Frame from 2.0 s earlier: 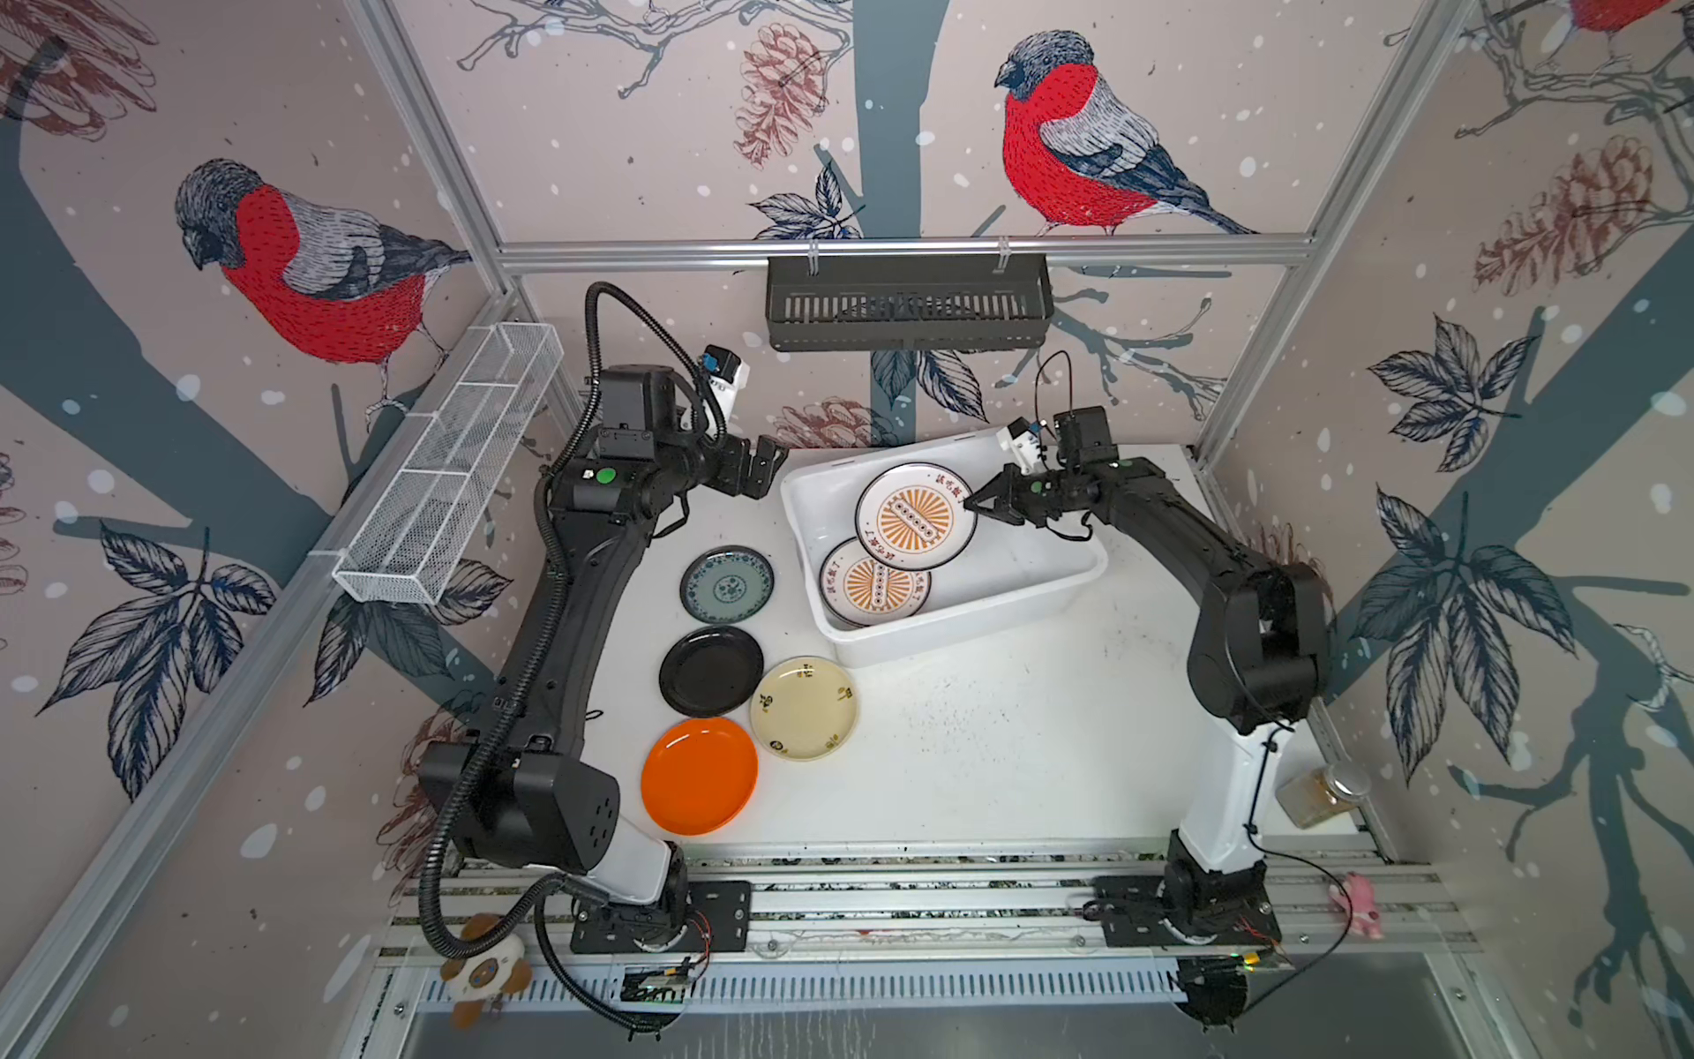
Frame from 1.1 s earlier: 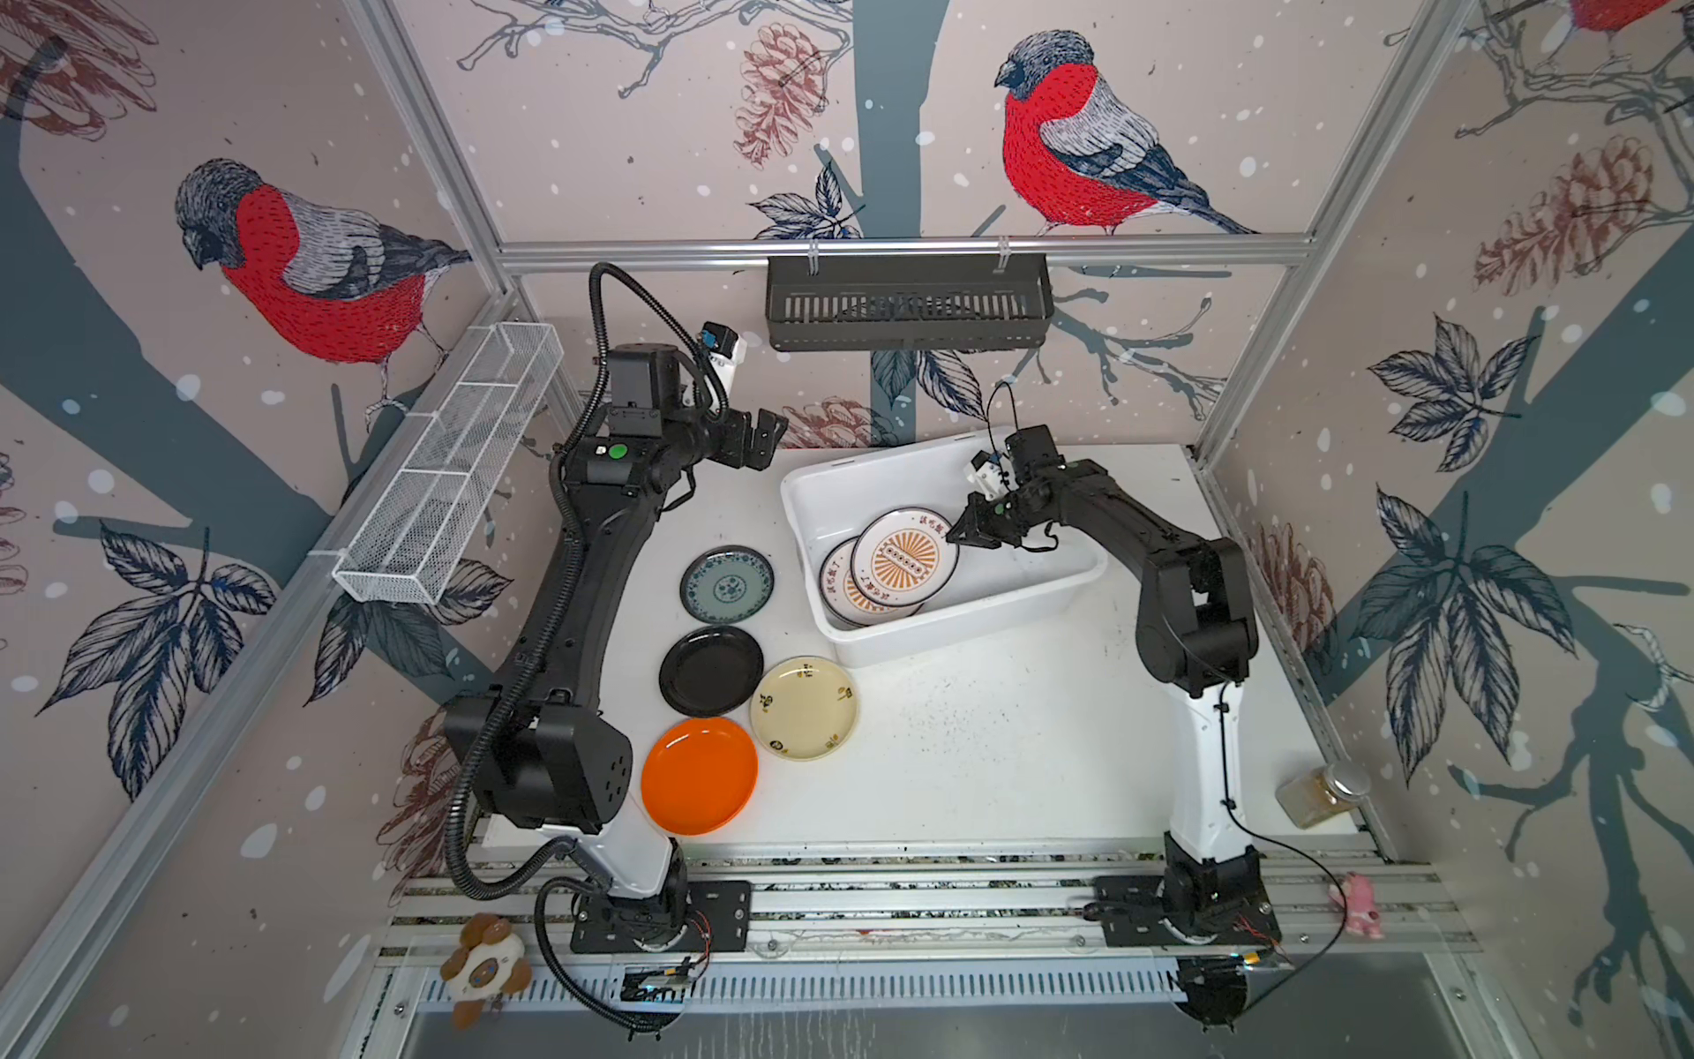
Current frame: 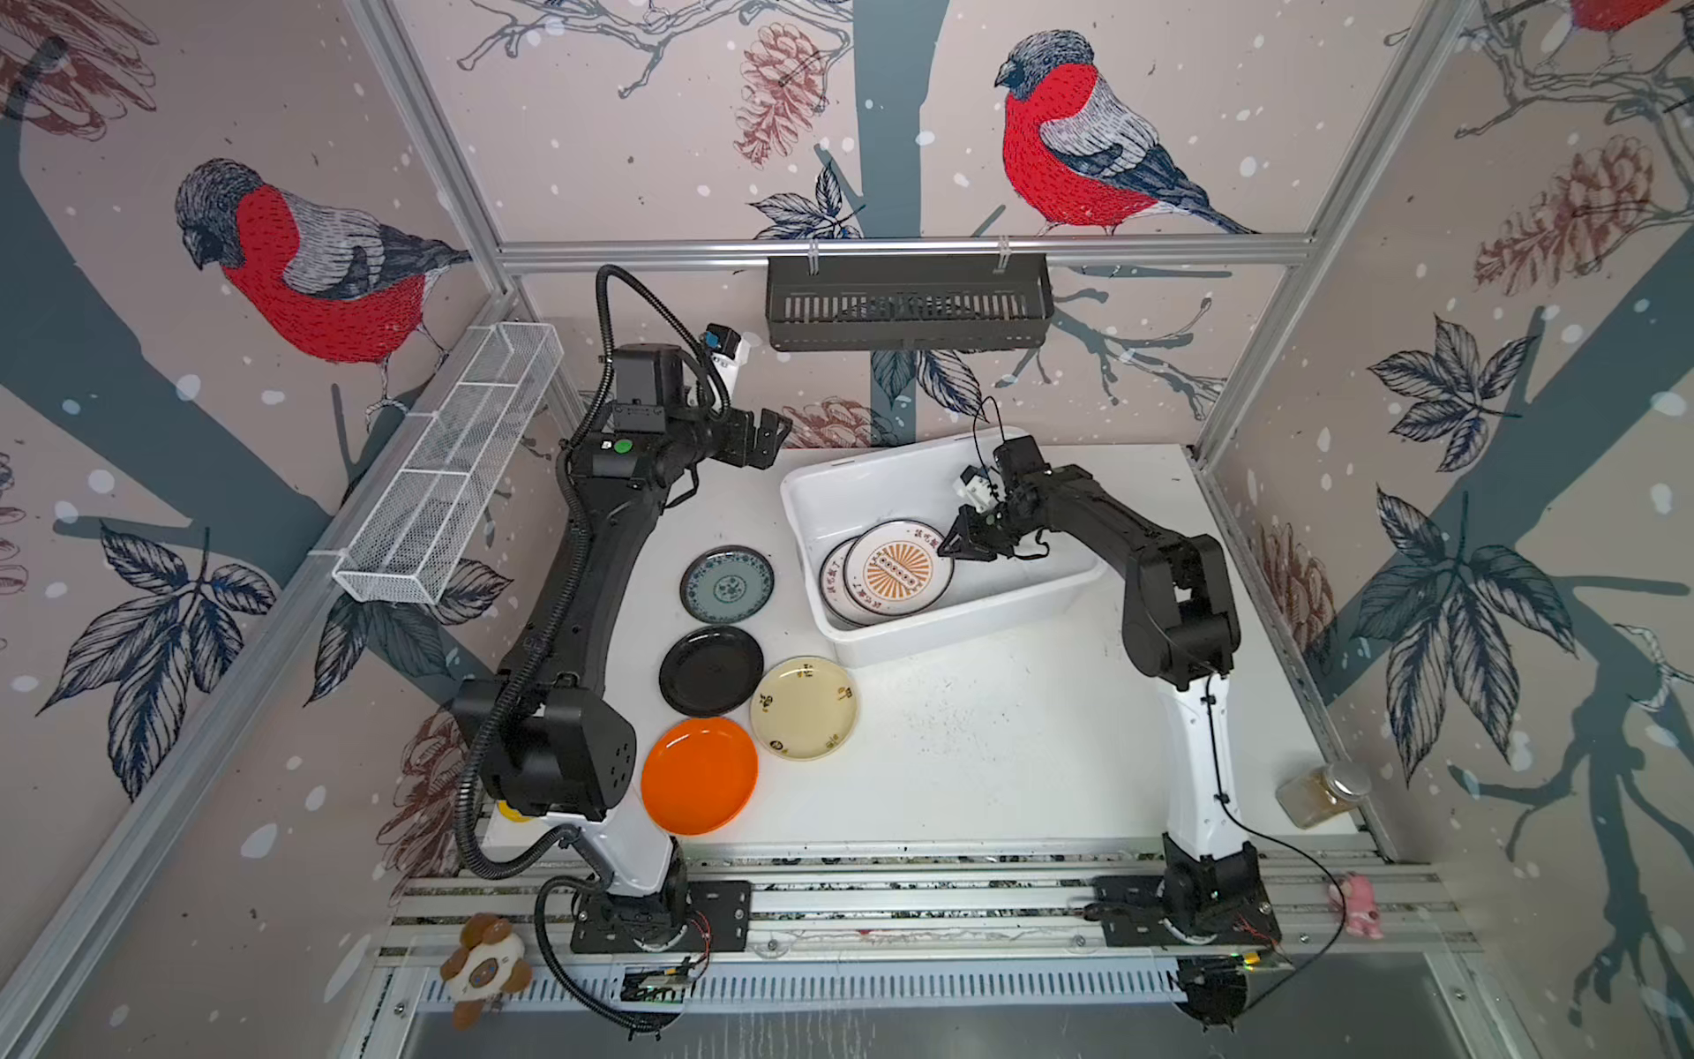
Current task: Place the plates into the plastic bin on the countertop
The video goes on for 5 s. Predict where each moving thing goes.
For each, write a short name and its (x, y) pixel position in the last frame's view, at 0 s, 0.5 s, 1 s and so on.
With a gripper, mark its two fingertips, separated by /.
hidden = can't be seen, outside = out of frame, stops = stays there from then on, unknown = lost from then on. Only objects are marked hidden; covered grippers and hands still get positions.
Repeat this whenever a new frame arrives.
robot's left gripper: (728, 406)/(788, 423) (728, 413)/(787, 430) (731, 418)/(789, 434) (729, 421)/(787, 437) (724, 423)/(783, 436) (697, 444)/(757, 447) (681, 455)/(741, 455) (678, 443)/(738, 446) (686, 469)/(745, 472) (690, 506)/(747, 508) (665, 555)/(713, 546)
robot's right gripper: (939, 548)/(946, 550) (929, 551)/(941, 554) (921, 554)/(934, 557) (916, 557)/(930, 559) (932, 513)/(947, 516) (975, 441)/(990, 446) (1007, 438)/(1021, 445) (1040, 460)/(1057, 469) (1043, 496)/(1060, 501) (1047, 509)/(1063, 512) (1038, 523)/(1052, 526)

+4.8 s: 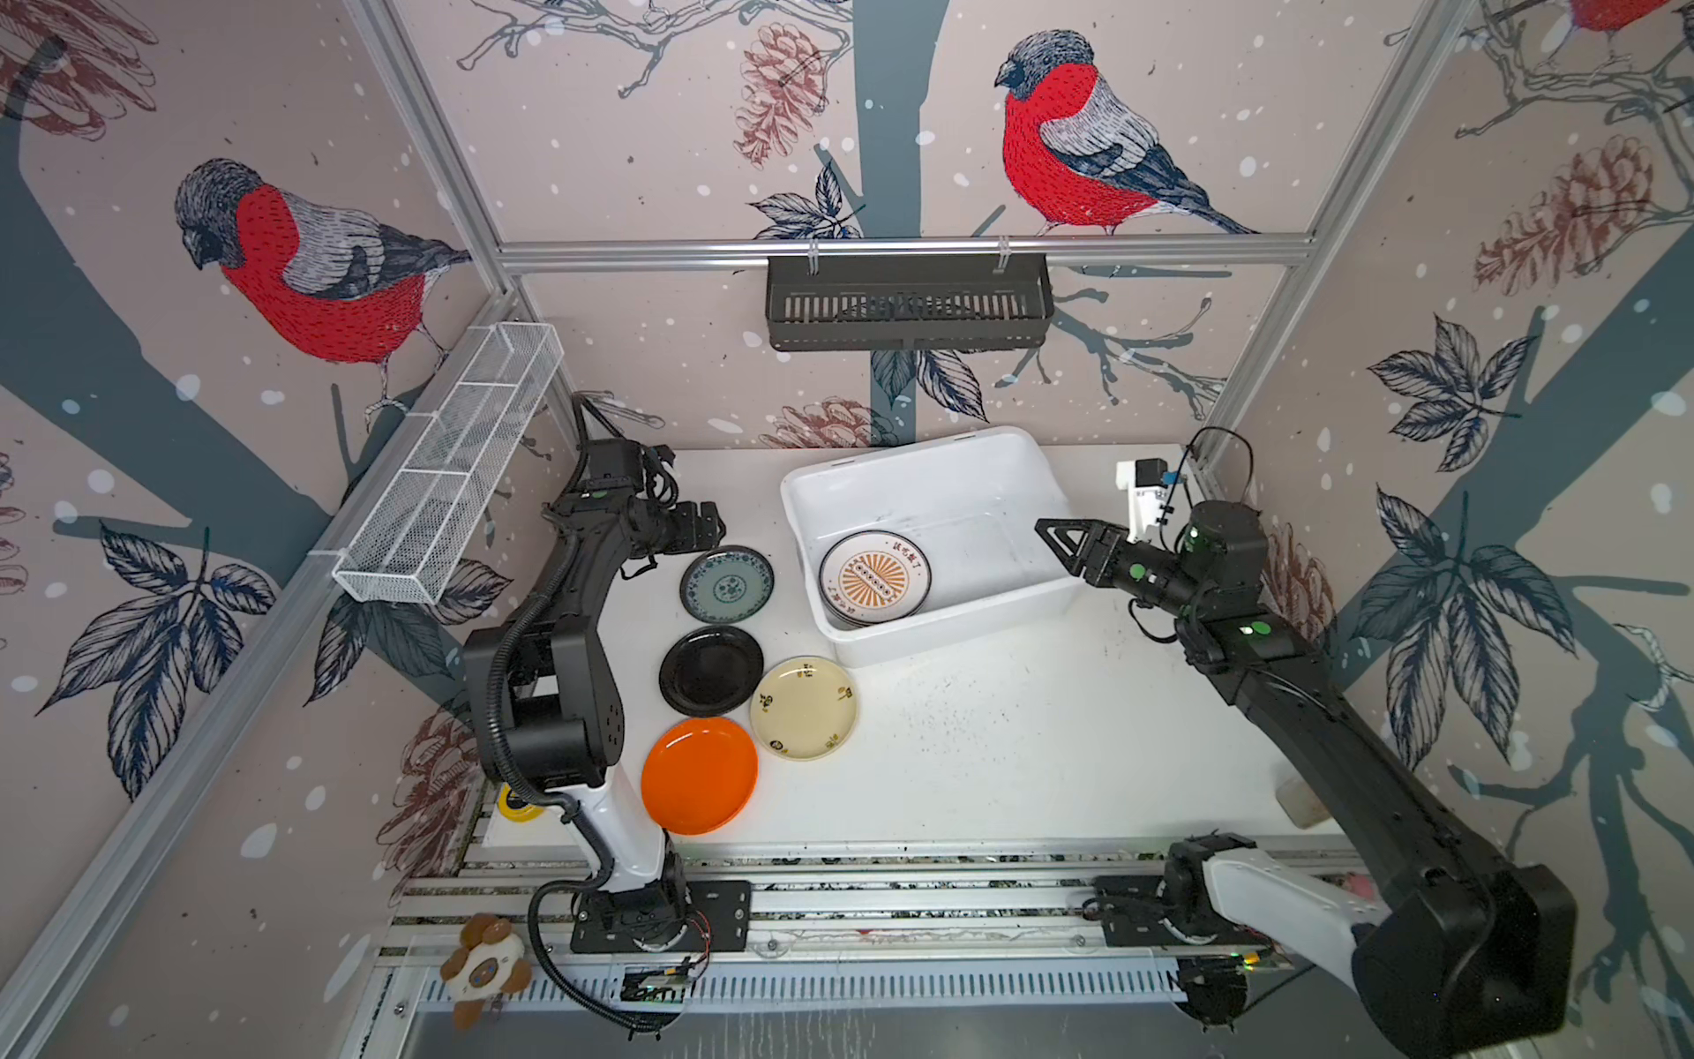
teal patterned plate: (725, 582) (725, 582) (725, 582) (725, 582) (728, 581) (726, 573) (721, 552) (715, 501) (743, 464) (831, 465) (918, 466)
robot's left gripper: (671, 537)/(724, 530) (666, 572)/(706, 560) (668, 588)/(698, 578) (681, 594)/(701, 587) (686, 594)/(694, 590) (691, 588)/(694, 587) (678, 550)/(681, 548) (664, 498)/(667, 497) (690, 450)/(694, 449) (786, 428)/(789, 428) (876, 442)/(879, 443)
robot's right gripper: (1040, 526)/(1055, 529) (1036, 525)/(1050, 528) (1027, 524)/(1041, 528) (1024, 521)/(1037, 525) (1021, 521)/(1033, 525) (1018, 521)/(1030, 525) (1017, 521)/(1029, 525) (1015, 523)/(1026, 526) (1023, 519)/(1036, 523) (1059, 502)/(1076, 507) (1105, 481)/(1124, 489)

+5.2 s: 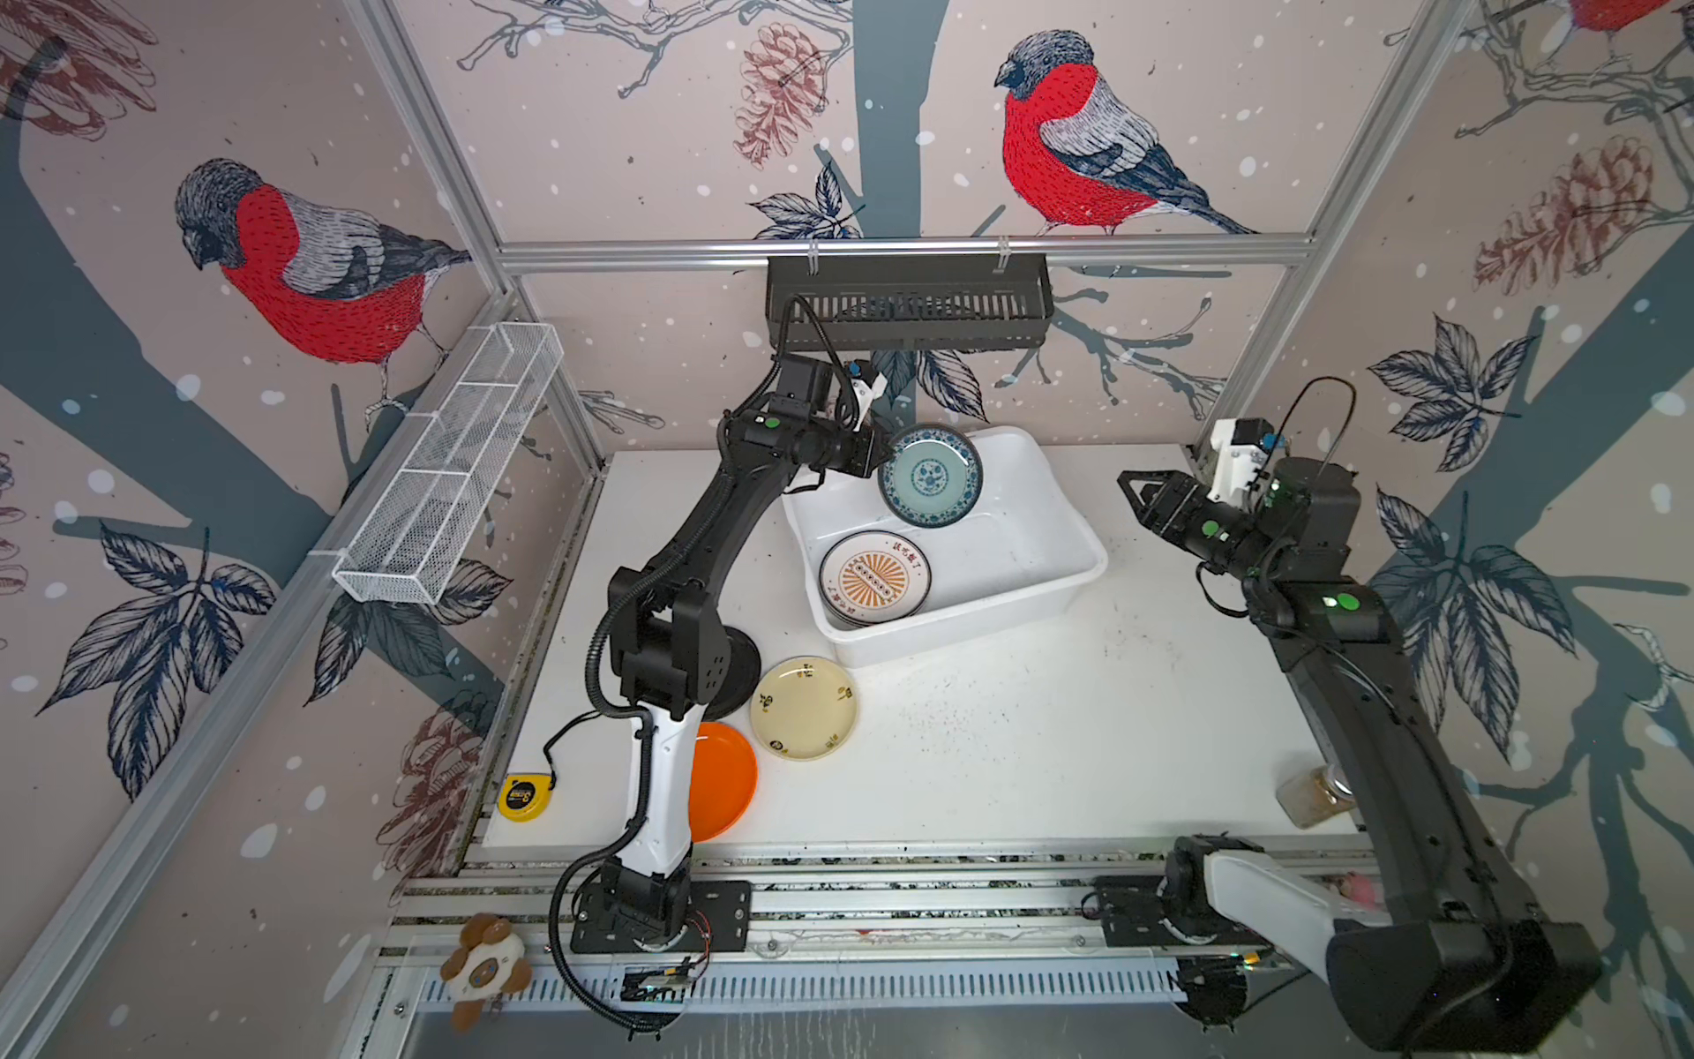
teal patterned plate: (929, 477) (967, 512) (978, 529) (983, 542) (987, 547) (991, 549) (994, 551) stops
robot's left gripper: (887, 452)/(890, 453) (937, 484)/(940, 485) (945, 503)/(948, 504) (952, 519)/(954, 520) (955, 523)/(958, 524) stops
robot's right gripper: (1121, 478)/(1139, 490) (1132, 497)/(1151, 512) (1131, 516)/(1149, 532) (1127, 522)/(1145, 539) (1123, 530)/(1142, 547) stops

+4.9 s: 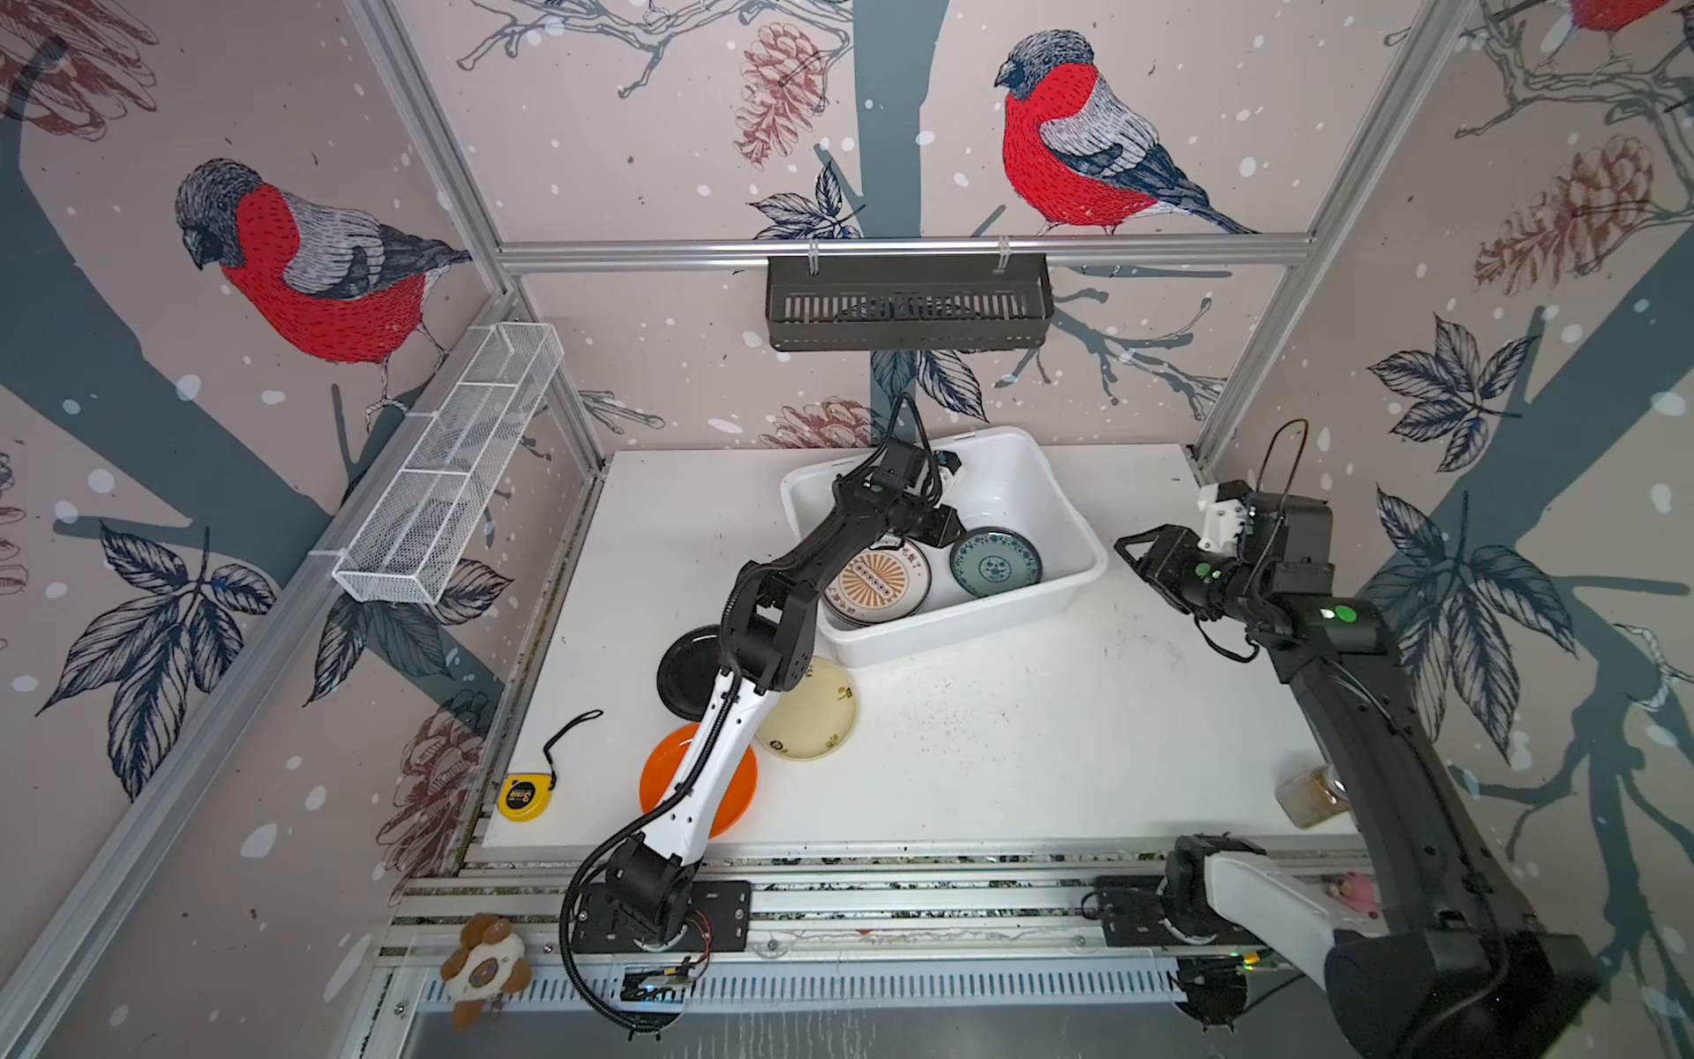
robot's left gripper: (958, 530)/(966, 533) (921, 425)/(947, 441) (759, 442)/(797, 460) (668, 556)/(706, 566) (659, 630)/(692, 638) (662, 647)/(686, 653) (666, 653)/(681, 657) (668, 646)/(677, 648) stops
robot's right gripper: (1118, 543)/(1135, 560) (1110, 515)/(1128, 530) (1042, 494)/(1062, 502) stops

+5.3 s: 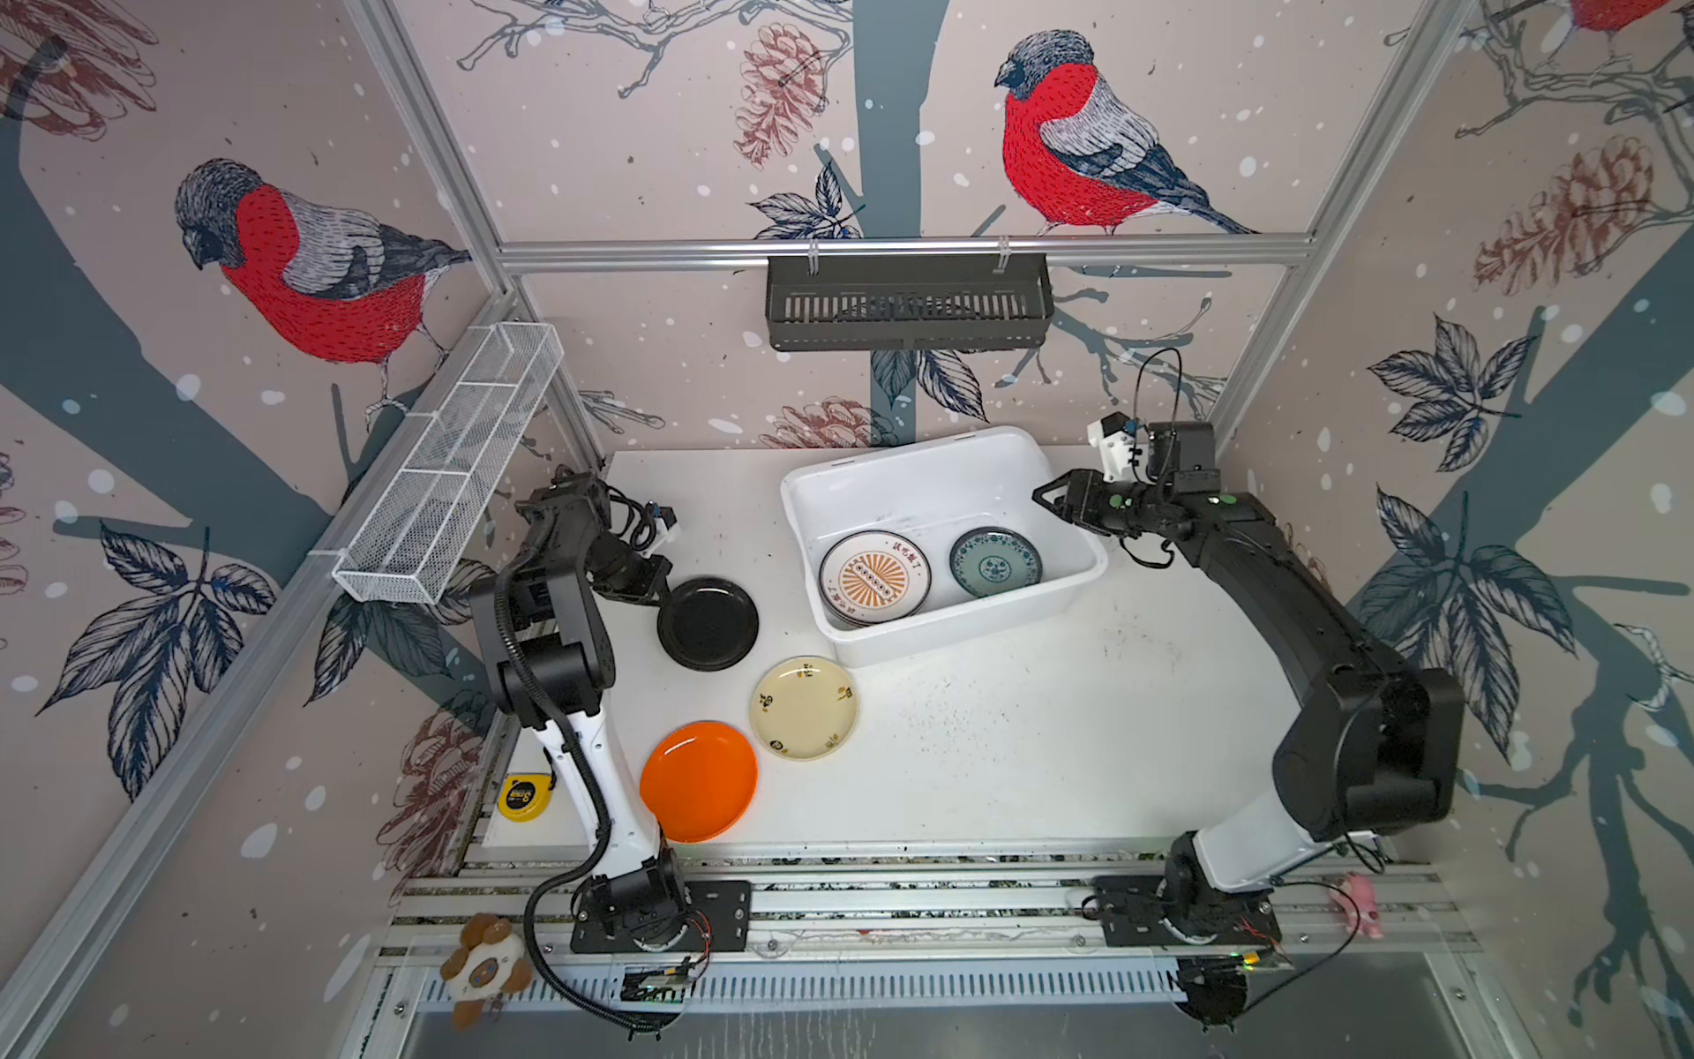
black plate: (707, 622) (701, 575) (708, 538) (712, 506) (715, 485) (742, 458) (811, 445) (887, 452) (950, 480) (981, 510) (986, 533)
robot's left gripper: (666, 603)/(670, 603) (661, 555)/(664, 555) (665, 508)/(669, 508) (667, 488)/(670, 488) (665, 467)/(669, 467) (688, 439)/(691, 440) (749, 418)/(752, 419) (842, 433)/(845, 434) (908, 455)/(911, 457) (949, 490)/(951, 491) (948, 509)/(951, 510)
robot's right gripper: (1037, 493)/(1054, 501) (1034, 485)/(1051, 492) (1037, 483)/(1054, 491) (1038, 483)/(1055, 491) (1038, 487)/(1054, 495) (1041, 479)/(1056, 488) (1053, 483)/(1070, 492) (1080, 491)/(1098, 501) (1094, 513)/(1113, 524) (1097, 526)/(1117, 538) (1096, 526)/(1115, 539)

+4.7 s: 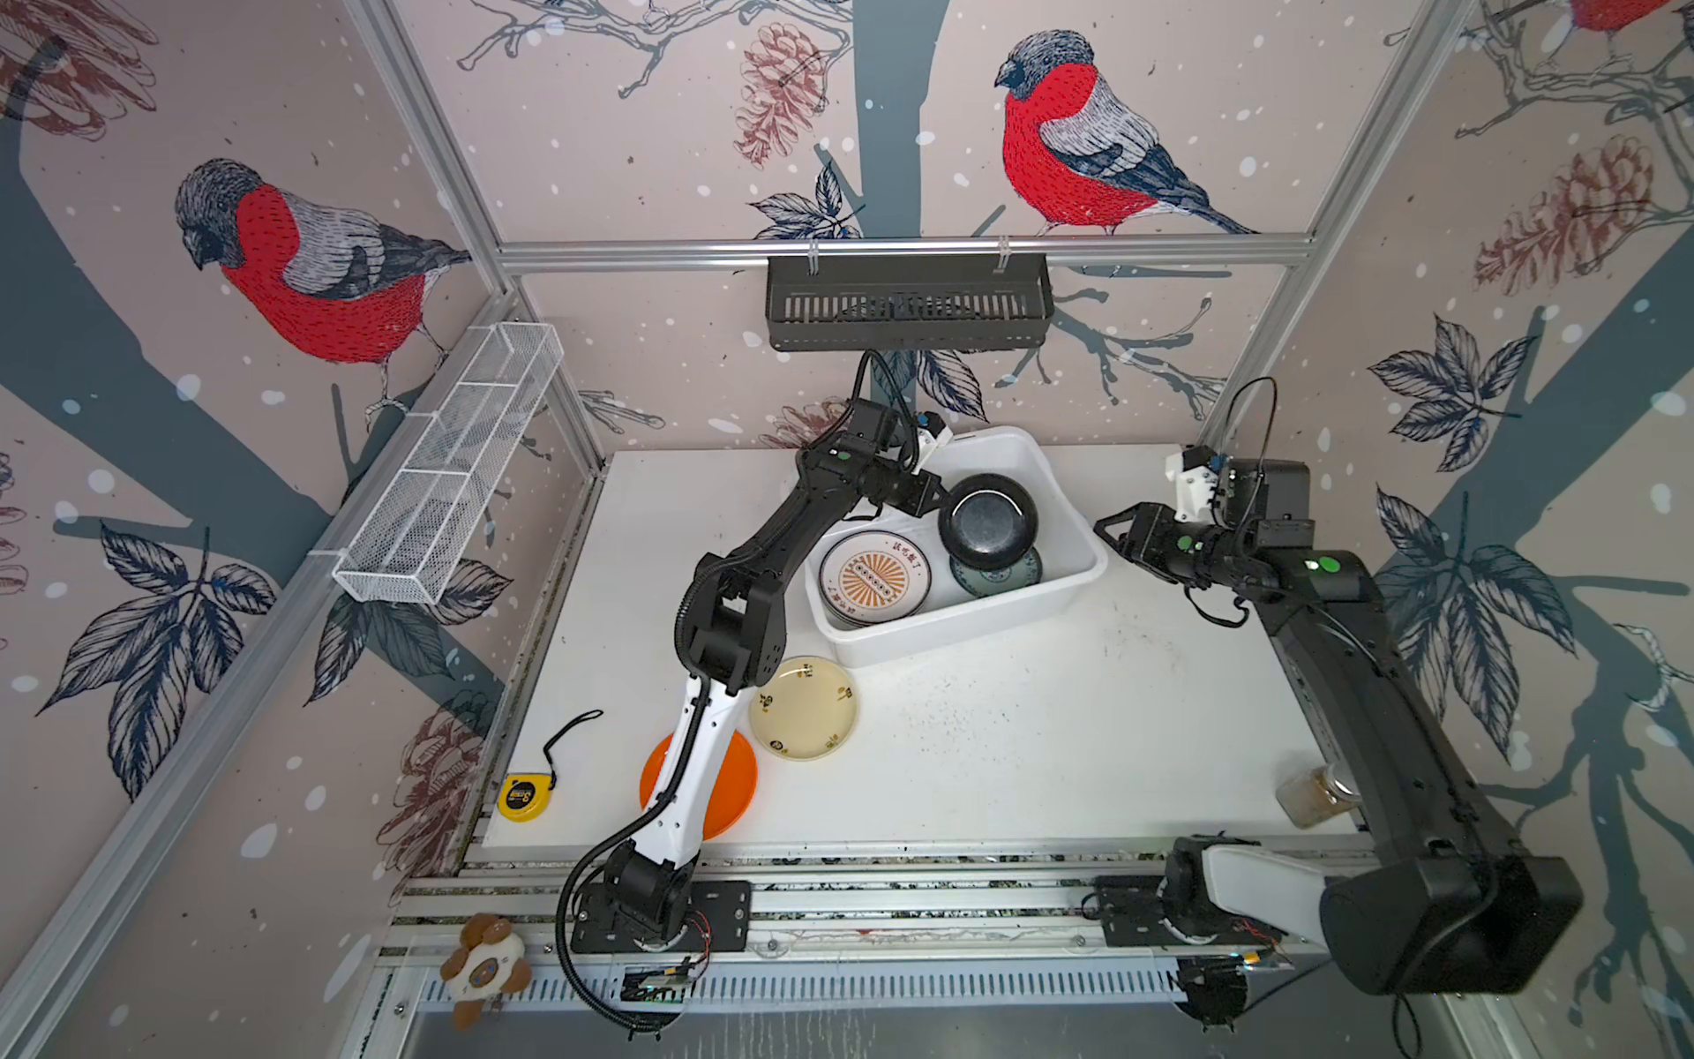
black plate: (987, 522) (985, 540) (989, 545) (990, 548) (987, 551) stops
robot's left gripper: (948, 498)/(951, 499) (948, 515)/(951, 516) (952, 521)/(955, 522) (954, 524)/(956, 525) (953, 525)/(957, 527) (952, 528)/(957, 531) (948, 529)/(958, 533) (944, 545)/(949, 547) (948, 550)/(952, 552) (949, 541)/(957, 544) (896, 426)/(926, 447)

